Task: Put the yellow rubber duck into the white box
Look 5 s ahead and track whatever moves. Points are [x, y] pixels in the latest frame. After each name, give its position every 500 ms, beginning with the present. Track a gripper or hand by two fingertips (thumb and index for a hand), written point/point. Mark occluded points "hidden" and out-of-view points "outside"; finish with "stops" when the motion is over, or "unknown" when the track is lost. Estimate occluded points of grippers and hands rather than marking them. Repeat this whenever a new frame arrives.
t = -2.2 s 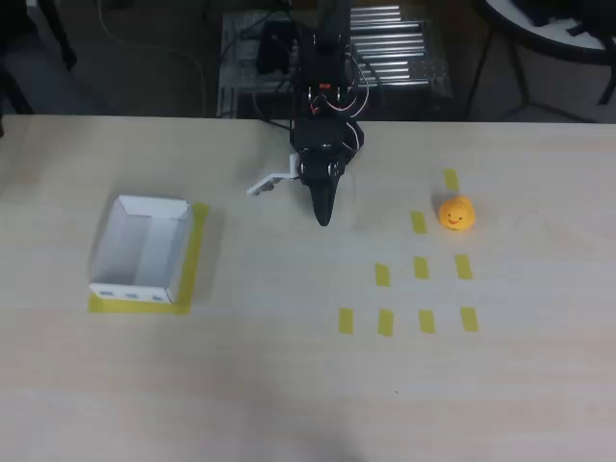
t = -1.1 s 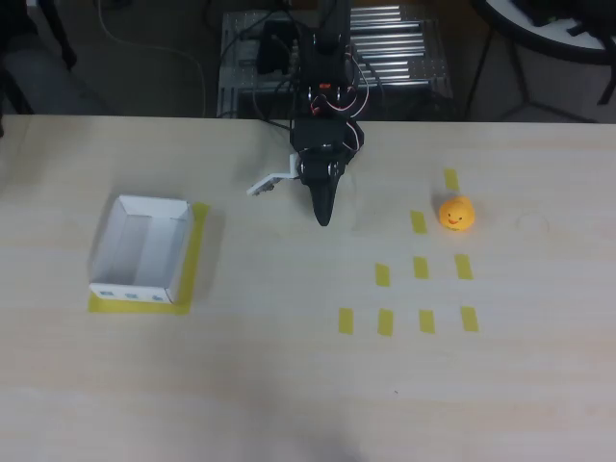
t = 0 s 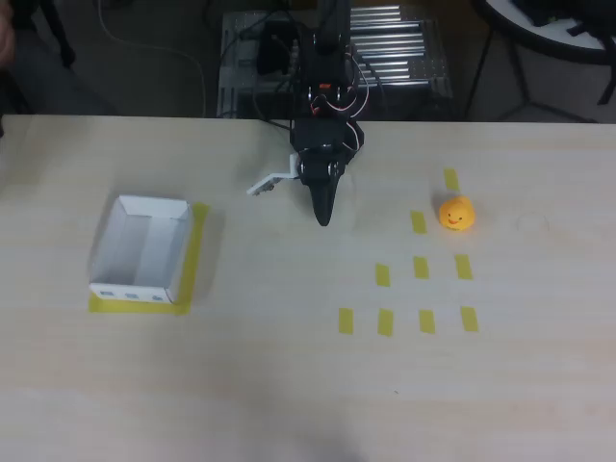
human hand: outside outside outside outside outside outside outside [2, 144]/[22, 155] [7, 148]/[38, 156] [9, 162]/[44, 168] [14, 171]/[50, 177]
gripper: [325, 226]/[325, 226] [325, 226]/[325, 226] [325, 226]/[325, 226] [325, 227]/[325, 227] [324, 216]/[324, 216] [359, 221]/[359, 221] [400, 212]/[400, 212] [431, 185]/[450, 189] [432, 191]/[479, 197] [425, 194]/[477, 202] [428, 204]/[482, 214]

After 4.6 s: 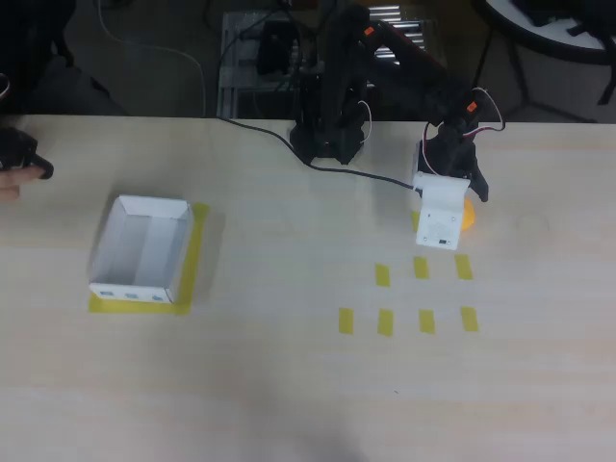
yellow rubber duck: [456, 213] [456, 213] [456, 213] hidden hidden hidden hidden hidden [218, 164] [191, 188] [165, 212]
human hand: [10, 166]/[44, 171] [15, 172]/[52, 179] [27, 176]/[66, 181] [33, 181]/[75, 186] [30, 184]/[64, 190] [27, 187]/[53, 194] outside outside outside outside outside
gripper: [425, 196]/[478, 204] [429, 205]/[483, 215] [434, 209]/[488, 218] [439, 210]/[492, 218] [439, 215]/[485, 223] [444, 217]/[461, 220] [445, 224]/[457, 228] [394, 227]/[402, 230] [220, 182]/[216, 182] [144, 193]/[135, 194] [142, 229]/[134, 232]

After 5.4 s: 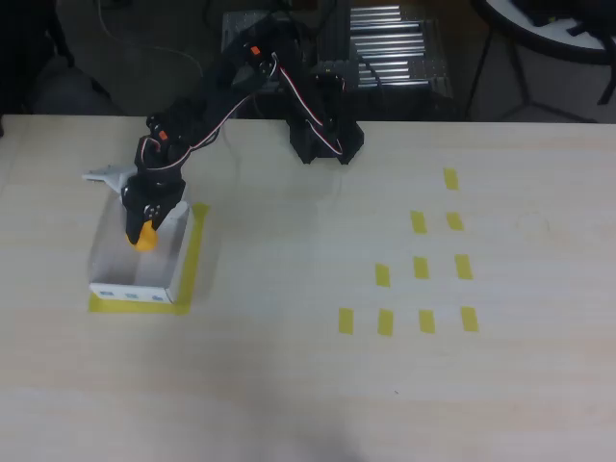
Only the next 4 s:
yellow rubber duck: [143, 231] [137, 238] [131, 246] stops
gripper: [145, 239]/[138, 242] [142, 239]/[128, 246] [142, 239]/[122, 250] [153, 231]/[152, 232] [308, 208]/[308, 208] [320, 226]/[320, 226] stops

